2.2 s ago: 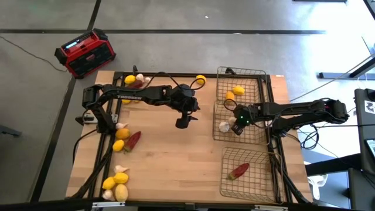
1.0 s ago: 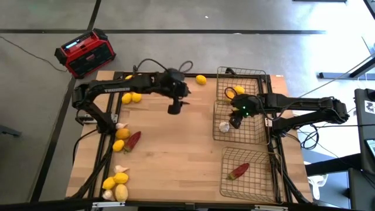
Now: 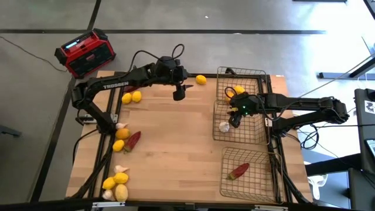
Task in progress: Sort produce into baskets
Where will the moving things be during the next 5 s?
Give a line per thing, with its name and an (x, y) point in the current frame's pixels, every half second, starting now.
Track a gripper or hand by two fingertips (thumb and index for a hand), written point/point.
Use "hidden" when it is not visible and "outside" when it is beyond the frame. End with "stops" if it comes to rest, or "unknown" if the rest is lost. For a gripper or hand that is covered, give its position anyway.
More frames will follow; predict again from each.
operator's hand: outside outside outside (168, 206)/(162, 202) (171, 200)/(167, 194) (176, 192)/(173, 184) (181, 184)/(179, 173) (182, 191)/(178, 176) (182, 193)/(179, 178) stops
robot's left gripper: (191, 76)/(193, 86) (192, 80)/(193, 89) (192, 76)/(193, 90) (191, 76)/(193, 91) (192, 73)/(194, 87) (198, 73)/(199, 86) (202, 71)/(202, 83) (200, 74)/(200, 85) (201, 74)/(201, 84) (199, 78)/(199, 86) (199, 79)/(200, 86)

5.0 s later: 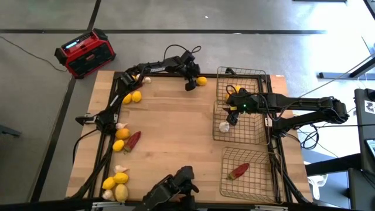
yellow lemon: (202, 81) (203, 81) (201, 81) (196, 83) (190, 86) (191, 84) hidden hidden (192, 82) (196, 85) (202, 91)
operator's hand: (182, 195)/(178, 181) (183, 195)/(179, 181) (181, 196)/(177, 182) (178, 197)/(174, 183) (175, 197)/(171, 184) (176, 193)/(174, 184) (174, 198)/(167, 188) (172, 199)/(166, 189) (173, 199)/(167, 192) (177, 202)/(172, 196) outside
robot's left gripper: (199, 79)/(200, 86) (199, 80)/(199, 85) (198, 81)/(198, 84) (191, 82)/(191, 85) (190, 80)/(190, 83) (197, 79)/(196, 87) (190, 77)/(195, 85) (187, 80)/(192, 87) (189, 83)/(191, 88) (195, 81)/(196, 87) (201, 90)/(201, 97)
robot's right gripper: (224, 108)/(226, 103) (224, 108)/(226, 103) (224, 109)/(226, 103) (224, 109)/(226, 103) (224, 109)/(226, 103) (224, 109)/(226, 103) (224, 109)/(226, 103) (224, 109)/(226, 103) (223, 108)/(226, 103) (220, 107)/(222, 102) (214, 106)/(220, 95)

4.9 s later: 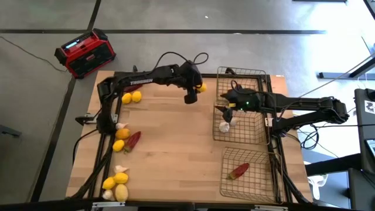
yellow lemon: (201, 87) (204, 107) (204, 109) (205, 110) (211, 104) (219, 96) (227, 88) (229, 86) (226, 90) stops
robot's left gripper: (199, 87)/(200, 93) (204, 105)/(202, 111) (206, 108)/(204, 115) (206, 108)/(204, 115) stops
robot's right gripper: (215, 106)/(220, 96) (210, 113)/(213, 102) (205, 118)/(207, 107) (206, 116)/(207, 110) (206, 116)/(207, 110) (218, 105)/(220, 99) (228, 90)/(232, 86) (227, 89)/(231, 86) (224, 93)/(229, 90) (224, 96)/(228, 93) (227, 93)/(231, 91)

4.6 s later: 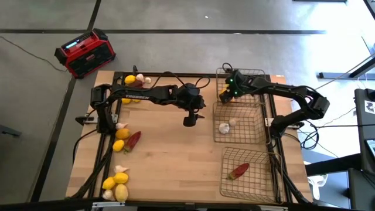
robot's left gripper: (206, 107)/(204, 118) (206, 108)/(204, 119) (206, 109)/(204, 119) (206, 109)/(204, 119) (205, 105)/(204, 116) (187, 92)/(188, 103) (163, 81)/(167, 92) (150, 72)/(158, 81) (148, 70)/(155, 77) (147, 74)/(154, 80) (148, 74)/(155, 80)
robot's right gripper: (224, 96)/(229, 93) (227, 92)/(232, 90) (229, 90)/(234, 88) (228, 91)/(235, 87) (228, 86)/(236, 83) (223, 92)/(230, 85) (222, 92)/(229, 85) (222, 96)/(230, 89) stops

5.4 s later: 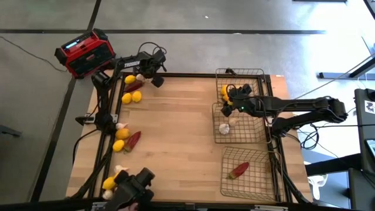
small white garlic bulb: (147, 80) (147, 80) (147, 80) hidden hidden hidden (187, 105) (190, 114) stops
robot's left gripper: (146, 76)/(153, 82) (144, 77)/(151, 82) (147, 79)/(150, 82) (150, 80)/(153, 83) (159, 77)/(161, 81) (177, 82)/(178, 87) (188, 104)/(186, 110) (190, 112)/(188, 117) stops
robot's right gripper: (222, 98)/(229, 90) (222, 98)/(229, 91) (222, 98)/(229, 91) (222, 98)/(229, 91) (220, 100)/(228, 93) (217, 103)/(224, 95) (208, 109)/(212, 99) (197, 118)/(197, 107) (194, 121)/(193, 111) (194, 119)/(193, 114) (193, 115)/(193, 115)

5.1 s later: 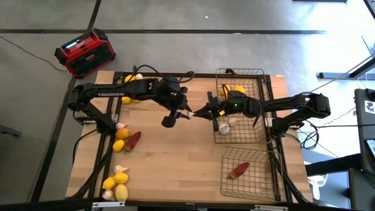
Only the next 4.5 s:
small white garlic bulb: (190, 114) (190, 115) (203, 110) (220, 112) (221, 115) (223, 118) stops
robot's left gripper: (191, 112)/(189, 117) (192, 111)/(189, 120) (186, 112)/(183, 121) (186, 112)/(183, 121) (186, 112)/(183, 121) (186, 112)/(183, 121) (186, 112)/(183, 121) (186, 112)/(183, 121) (186, 112)/(183, 121) (176, 109)/(174, 117)
robot's right gripper: (193, 115)/(193, 115) (194, 115)/(194, 115) (207, 109)/(207, 109) (223, 112)/(223, 112) (227, 114)/(227, 114) (226, 118)/(226, 118) (225, 120)/(225, 120) (225, 122)/(226, 120) (224, 121)/(226, 118) (222, 116)/(224, 113)

